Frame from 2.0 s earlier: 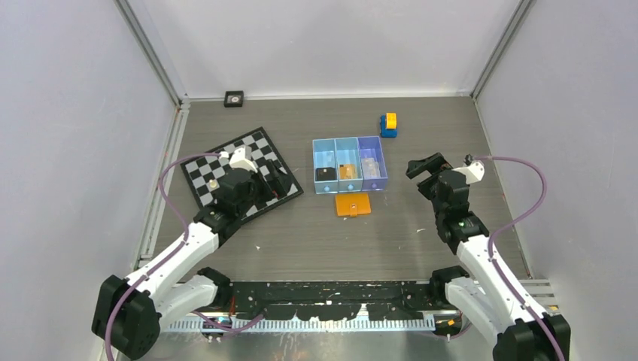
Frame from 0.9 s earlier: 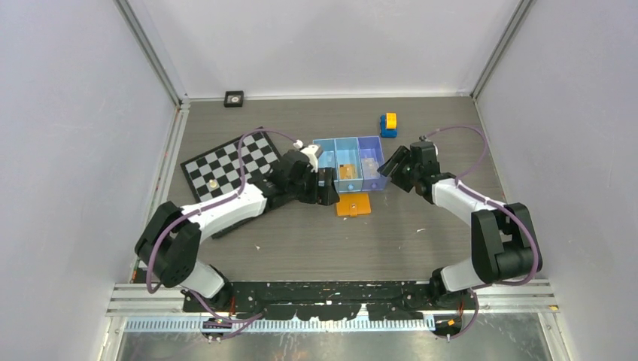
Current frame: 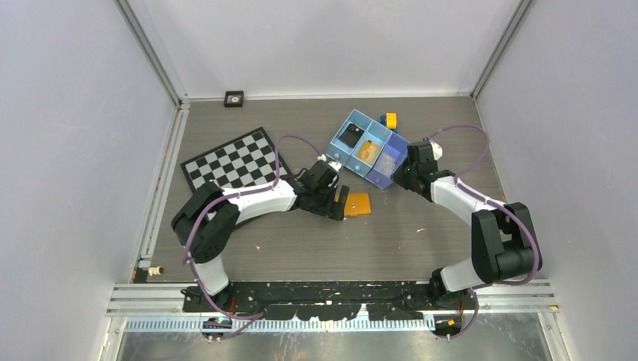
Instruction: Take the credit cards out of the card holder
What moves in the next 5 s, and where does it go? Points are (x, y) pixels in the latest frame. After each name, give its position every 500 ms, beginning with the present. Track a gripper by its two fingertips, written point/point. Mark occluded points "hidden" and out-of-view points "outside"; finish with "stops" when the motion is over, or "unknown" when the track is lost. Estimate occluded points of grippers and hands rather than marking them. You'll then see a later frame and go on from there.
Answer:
robot's left gripper: (321, 211)/(343, 217) (326, 211)/(345, 218) (341, 215)/(344, 216) (328, 206)/(329, 206) (327, 202)/(335, 203) (323, 199)/(334, 200) (318, 198)/(330, 199) (325, 198)/(339, 200) (328, 205)/(340, 206) (336, 220)/(346, 222) (325, 200)/(337, 203)
robot's right gripper: (394, 177)/(394, 178) (392, 173)/(402, 180) (392, 164)/(407, 173) (378, 169)/(394, 177) (369, 192)/(384, 199) (356, 198)/(371, 203) (352, 194)/(366, 198) (359, 192)/(373, 196) (356, 199)/(367, 202) (352, 194)/(362, 197) (352, 193)/(366, 196)

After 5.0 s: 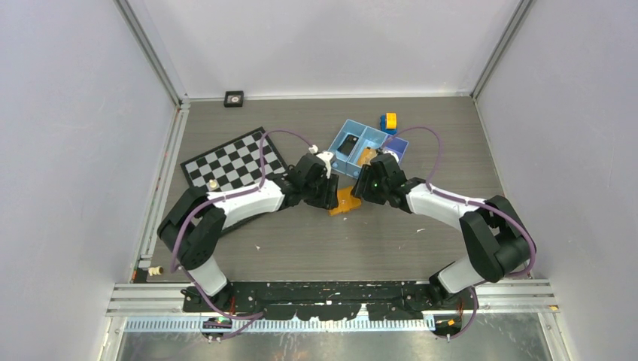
orange card holder: (344, 201) (342, 201) (343, 205) (342, 207) (346, 204) (344, 201) (339, 207) (332, 206) (326, 205) (323, 200) (325, 195)
robot's left gripper: (325, 200)/(337, 204) (323, 190)/(341, 194) (333, 197)/(336, 197) (334, 202)/(341, 202) (315, 190)/(326, 189) (326, 185)/(335, 187) (338, 189)/(340, 191) (341, 191)/(342, 192) (324, 186)/(326, 187) (318, 188)/(321, 188) (313, 188)/(315, 188)
robot's right gripper: (352, 193)/(365, 196) (350, 196)/(365, 201) (356, 195)/(357, 195) (356, 194)/(356, 194) (355, 190)/(355, 190) (350, 186)/(350, 186) (346, 187)/(346, 187) (350, 185)/(357, 186) (334, 196)/(353, 197) (320, 202)/(339, 201) (341, 195)/(346, 195)

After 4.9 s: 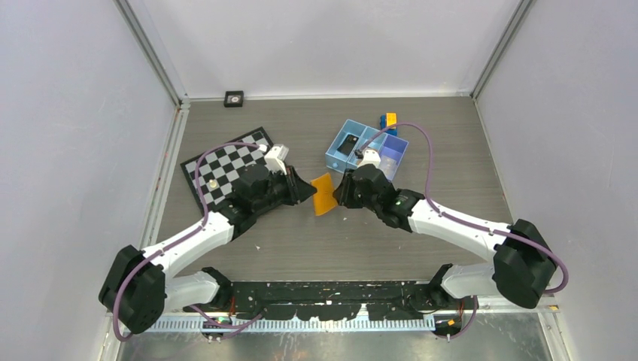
robot's left gripper: (313, 188)/(315, 188) (313, 189)/(315, 189) (316, 192)/(318, 192) (314, 190)/(315, 190) (314, 189)/(315, 189) (318, 191)/(319, 191) (306, 189)/(319, 188) (306, 197)/(326, 195) (314, 201)/(335, 201) (315, 204)/(334, 203) (324, 198)/(328, 197)
robot's right gripper: (335, 193)/(342, 193) (343, 195)/(354, 195) (338, 193)/(356, 193) (337, 198)/(349, 198) (338, 201)/(348, 200) (341, 201)/(343, 200) (342, 199)/(343, 199) (342, 203)/(342, 202) (341, 203)/(342, 203) (341, 203)/(342, 203) (345, 198)/(346, 198)

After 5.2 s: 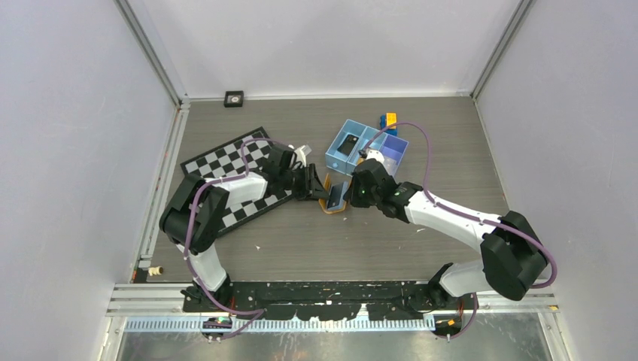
orange card holder: (334, 195) (334, 196) (332, 196) (334, 196) (336, 196) (338, 194) (340, 193) (343, 192) (339, 189) (336, 185) (335, 182)
dark grey credit card: (335, 195) (336, 196) (335, 195) (336, 195) (337, 195) (340, 194) (342, 194) (345, 193) (341, 189) (338, 184) (342, 183)
robot's right gripper: (347, 197)/(347, 197) (345, 199)/(345, 199) (344, 199)/(344, 199) (343, 199)/(344, 199) (335, 197)/(354, 200) (341, 190)/(361, 200) (340, 183)/(356, 193) (342, 187)/(351, 192) (345, 190)/(346, 191) (345, 188)/(346, 189) (340, 184)/(344, 186)

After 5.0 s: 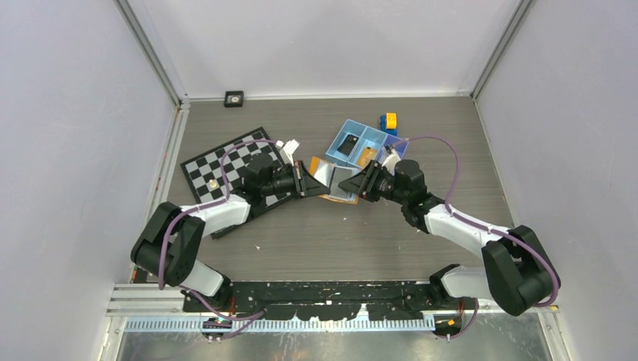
dark grey credit card: (342, 182) (344, 185) (344, 188) (343, 189) (342, 188) (340, 186) (337, 183) (334, 181) (333, 179) (326, 177) (319, 170)
robot's left gripper: (330, 190)/(330, 190) (306, 185)/(316, 181) (335, 198)/(339, 201) (333, 193)/(336, 193) (330, 192)/(333, 192) (333, 189)/(335, 188) (334, 184)/(334, 184) (326, 180)/(326, 180) (324, 179)/(324, 179) (318, 177)/(318, 177) (309, 177)/(310, 177)
robot's right gripper: (340, 185)/(345, 188) (345, 187)/(347, 189) (346, 193)/(349, 194) (345, 193)/(348, 194) (342, 190)/(345, 191) (341, 189)/(343, 190) (341, 185)/(343, 186) (342, 182)/(344, 183) (345, 182)/(346, 183) (351, 181)/(352, 182) (359, 189)/(360, 191)

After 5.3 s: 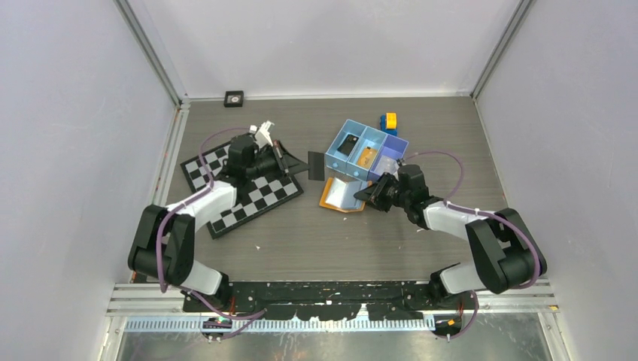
orange card holder: (344, 194) (344, 194) (343, 193) (343, 192) (344, 191) (344, 188) (348, 174) (342, 177) (336, 177) (331, 177) (328, 178)
dark grey credit card: (316, 166) (326, 155) (336, 145) (344, 140) (345, 143) stops
robot's left gripper: (309, 167)/(309, 166) (325, 142)/(326, 141) (336, 135)/(337, 135) (341, 139)/(341, 139) (335, 146)/(343, 146) (303, 156)/(331, 162) (281, 193)/(308, 192) (300, 189)/(323, 190) (308, 193)/(329, 194) (314, 199)/(333, 200) (313, 191)/(328, 192)
robot's right gripper: (356, 196)/(358, 198) (356, 196)/(358, 197) (356, 193)/(358, 195) (355, 197)/(356, 198) (354, 197)/(356, 199) (356, 191)/(358, 193) (361, 177)/(363, 178) (354, 181)/(356, 183) (347, 180)/(349, 181) (345, 179)/(346, 180) (335, 185)/(336, 186)

